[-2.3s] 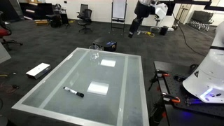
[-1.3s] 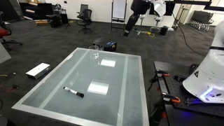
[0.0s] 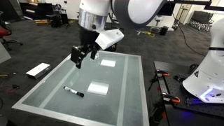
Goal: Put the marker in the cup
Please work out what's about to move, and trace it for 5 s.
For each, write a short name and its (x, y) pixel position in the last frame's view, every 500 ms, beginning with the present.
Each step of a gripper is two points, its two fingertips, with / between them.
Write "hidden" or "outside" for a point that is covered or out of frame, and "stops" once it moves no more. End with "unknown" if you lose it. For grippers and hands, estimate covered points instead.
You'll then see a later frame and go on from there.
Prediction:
black and white marker: (73, 92) (73, 92) (73, 92) (73, 92) (73, 92) (73, 92) (74, 92) (76, 84) (79, 67) (90, 46) (100, 36)
gripper: (91, 58)/(79, 66) (85, 73)/(73, 82) (83, 81)/(71, 91) (79, 83)/(68, 94) (79, 84)/(68, 95) (77, 88)/(72, 94) (75, 90)/(73, 92) (79, 85)/(77, 87) (79, 67)/(78, 69) (90, 46)/(90, 48) (101, 34)/(100, 36)

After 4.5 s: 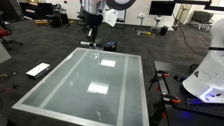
black and white marker: (91, 44) (100, 35) (99, 35) (97, 36) (96, 37) (96, 37) hidden hidden hidden hidden hidden
gripper: (91, 45)/(91, 47) (101, 34)/(100, 36) (102, 33)/(100, 35) (102, 35)/(100, 36) (100, 37)/(98, 38) (101, 37)/(99, 38) (101, 38)/(99, 39) (97, 38)/(94, 39) (97, 39)/(94, 40) (95, 40)/(93, 40) (94, 41)/(92, 41)

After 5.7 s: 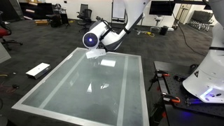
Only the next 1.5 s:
gripper: (95, 44)/(91, 45) (97, 42)/(87, 44) (95, 38)/(84, 40) (94, 34)/(83, 34)

